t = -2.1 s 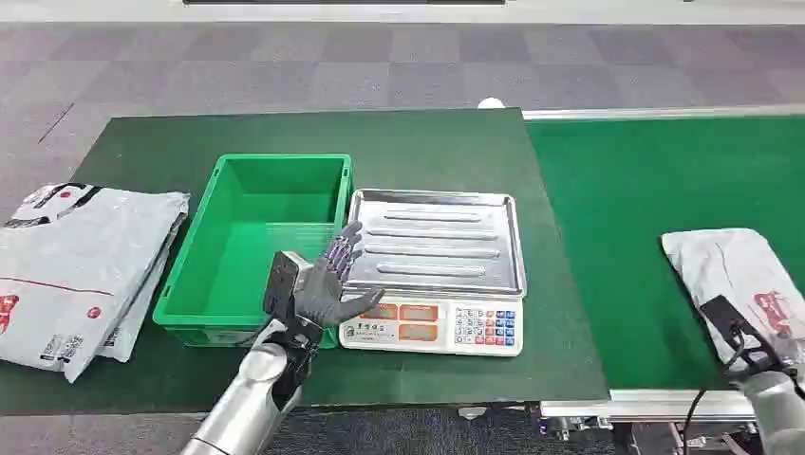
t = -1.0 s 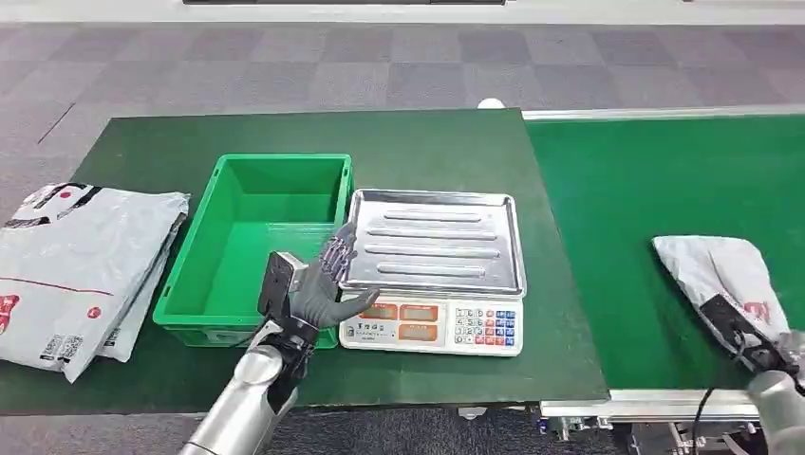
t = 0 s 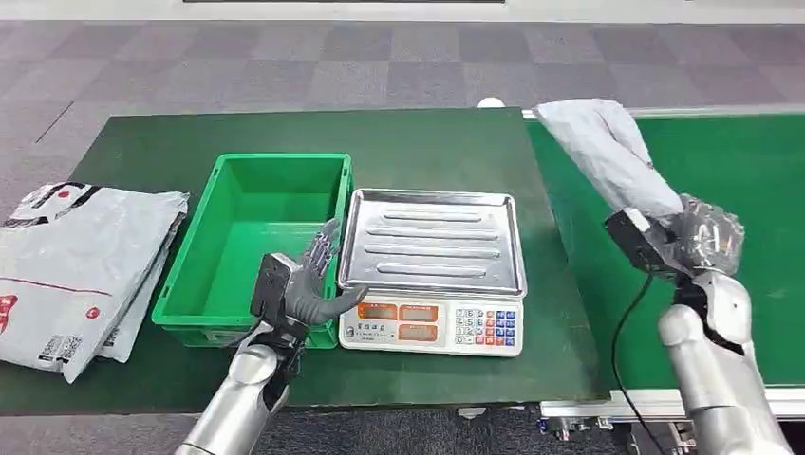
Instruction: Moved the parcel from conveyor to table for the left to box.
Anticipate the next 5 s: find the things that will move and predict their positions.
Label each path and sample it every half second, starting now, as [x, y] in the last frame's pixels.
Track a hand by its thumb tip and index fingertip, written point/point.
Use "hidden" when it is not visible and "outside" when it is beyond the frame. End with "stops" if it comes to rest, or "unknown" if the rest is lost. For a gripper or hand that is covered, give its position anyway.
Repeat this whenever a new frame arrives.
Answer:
white plastic parcel with red print: [614, 165] [484, 209] [409, 236] [415, 236] [420, 240] [424, 241] [425, 241] [427, 246] [426, 253] [420, 217] [340, 195]
left robot hand: [367, 288]/[338, 220] [371, 276]/[339, 213] [371, 267]/[337, 206] [366, 258]/[327, 193] [361, 228]/[310, 161] [388, 238]/[359, 160] [416, 254]/[423, 197] [431, 268]/[449, 234] [424, 274]/[439, 249] [431, 246]/[447, 211] [370, 219]/[369, 179]
right robot hand: [648, 226]/[682, 199] [530, 276]/[542, 230] [462, 302]/[468, 240] [471, 289]/[493, 215] [485, 254]/[517, 180] [512, 232]/[557, 170] [527, 219]/[579, 168] [512, 202]/[563, 151] [509, 195]/[560, 139] [517, 210]/[571, 153] [524, 231]/[581, 173]

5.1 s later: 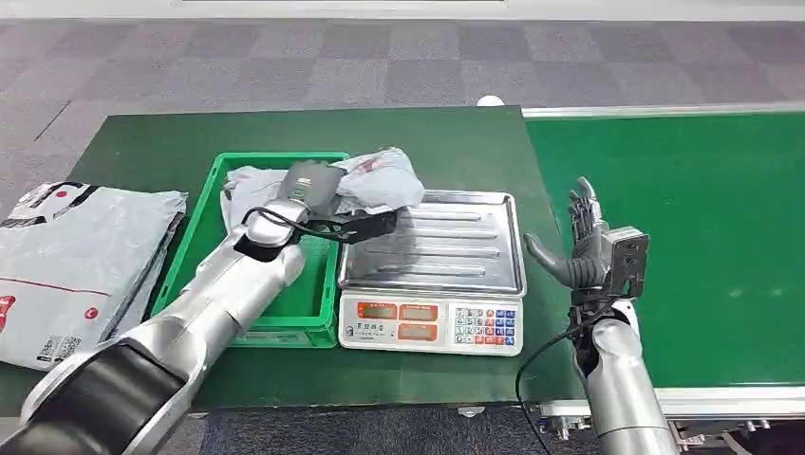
white plastic parcel with red print: [321, 192] [291, 200] [286, 205] [282, 210] [279, 215] [276, 219] [274, 221] [274, 223] [274, 225] stops
left robot hand: [353, 214]/[348, 173] [317, 216]/[312, 180] [319, 218]/[309, 170] [320, 220]/[307, 160] [345, 214]/[323, 144] [380, 200]/[349, 124] [391, 178]/[358, 108] [396, 161]/[362, 103] [395, 142]/[368, 100] [376, 122]/[375, 102] [370, 123]/[377, 108]
right robot hand: [526, 235]/[582, 177] [538, 240]/[596, 185] [542, 241]/[590, 187] [546, 241]/[584, 190] [521, 227]/[562, 175] [481, 205]/[531, 148] [458, 188]/[510, 128] [451, 183]/[504, 124] [445, 181]/[499, 125] [445, 191]/[496, 136] [448, 193]/[498, 138]

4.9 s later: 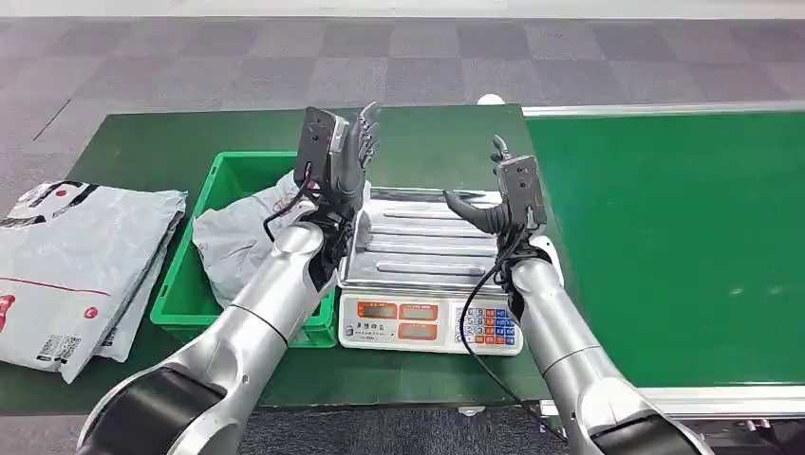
left robot hand: [369, 118]/[376, 103] [375, 143]/[380, 129] [402, 172]/[389, 139] [434, 199]/[401, 141] [432, 206]/[403, 150] [428, 208]/[397, 152] [424, 207]/[393, 152] stops
right robot hand: [445, 191]/[496, 136] [457, 203]/[505, 148] [461, 210]/[509, 156] [461, 214]/[508, 160] [464, 215]/[510, 161] [469, 220]/[513, 166] [471, 212]/[518, 160] [473, 210]/[519, 157] [474, 212]/[519, 160] stops

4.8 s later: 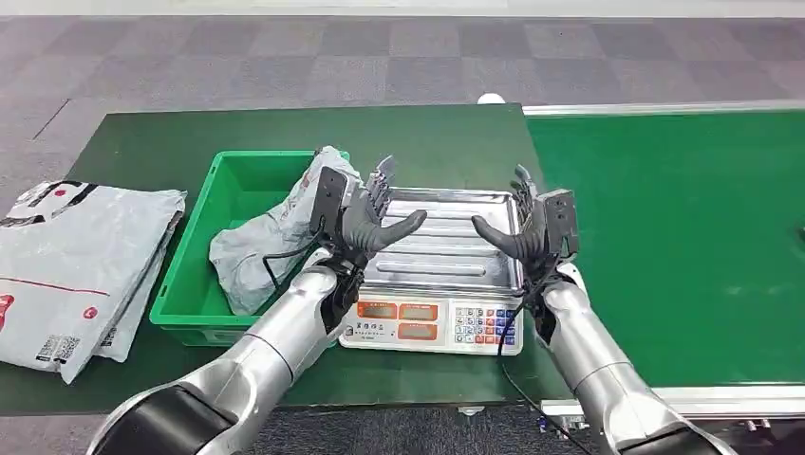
white plastic parcel with red print: hidden [800, 234] [798, 235] [796, 239] [793, 242] [791, 244] [787, 248] [785, 251] [781, 255] [778, 258] [776, 262]
left robot hand: [425, 212]/[391, 156] [424, 215]/[390, 159] [424, 217]/[391, 160] [423, 220]/[391, 163] [423, 222]/[390, 165] [413, 224]/[380, 168] [396, 226]/[364, 173] [372, 225]/[338, 173] [339, 225]/[300, 174] [327, 224]/[282, 178] [351, 211]/[310, 171]
right robot hand: [474, 217]/[519, 165] [472, 219]/[517, 166] [472, 222]/[515, 169] [472, 226]/[514, 173] [471, 230]/[513, 177] [461, 231]/[503, 177] [444, 231]/[485, 175] [414, 225]/[452, 162] [367, 215]/[400, 147] [352, 210]/[384, 141] [387, 205]/[423, 139]

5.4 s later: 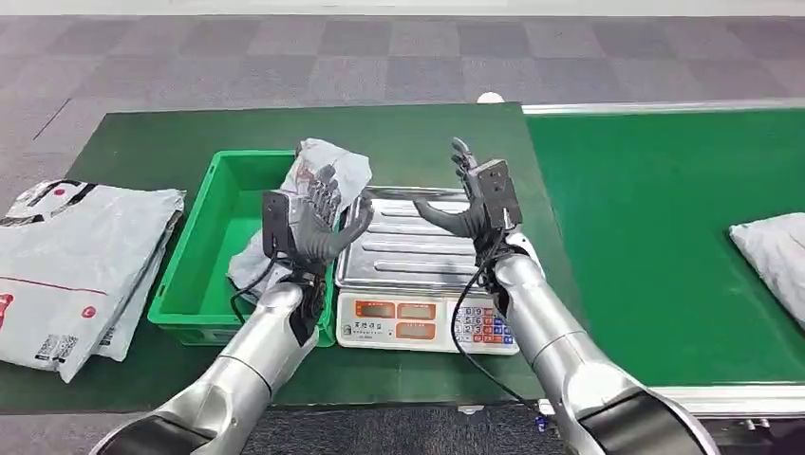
white plastic parcel with red print: [775, 265] [771, 269] [768, 272] [766, 276] [763, 279] [761, 281] [758, 284] [754, 287] [750, 289] [745, 290] [741, 290]
left robot hand: [370, 201]/[332, 166] [393, 201]/[355, 152] [400, 197]/[360, 144] [405, 196]/[368, 142] [414, 195]/[380, 143] [409, 187]/[374, 135] [405, 178]/[367, 126] [404, 177]/[366, 124] [404, 178]/[366, 124] [403, 183]/[364, 129] [406, 192]/[368, 138]
right robot hand: [415, 201]/[454, 138] [449, 206]/[492, 150] [467, 208]/[511, 152] [475, 209]/[519, 154] [478, 207]/[522, 156] [468, 191]/[512, 139] [458, 176]/[503, 124] [458, 173]/[502, 122] [483, 178]/[529, 124] [526, 185]/[576, 129] [573, 205]/[624, 161]

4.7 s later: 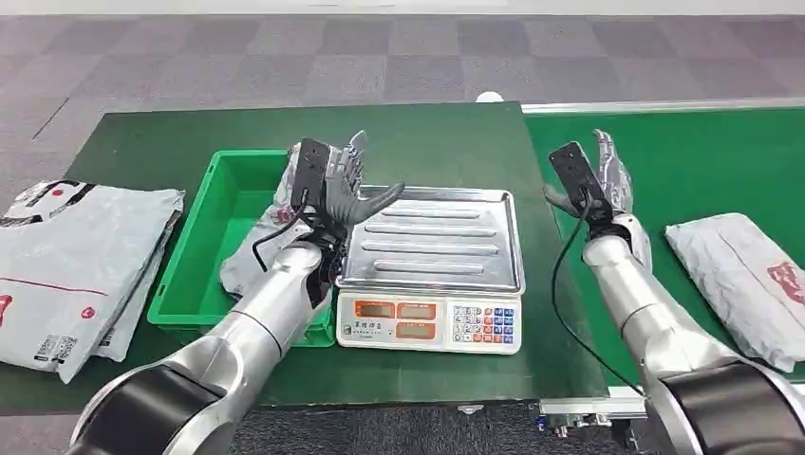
white plastic parcel with red print: [743, 290] [740, 290] [736, 290] [730, 290] [725, 289] [720, 288] [711, 286] [705, 275] [663, 255] [591, 211] [558, 171]
left robot hand: [402, 185]/[364, 131] [409, 196]/[372, 143] [415, 207]/[380, 156] [411, 210]/[377, 158] [408, 212]/[374, 159] [404, 215]/[371, 161] [392, 210]/[359, 155] [387, 206]/[352, 150] [389, 202]/[353, 145] [380, 197]/[345, 138] [366, 191]/[330, 132]
right robot hand: [545, 187]/[596, 131] [592, 217]/[642, 182] [639, 246]/[688, 233] [657, 261]/[705, 245] [676, 277]/[722, 258] [694, 292]/[740, 270] [687, 287]/[728, 280] [670, 271]/[705, 256] [638, 246]/[669, 221] [608, 214]/[633, 168] [572, 170]/[594, 123]

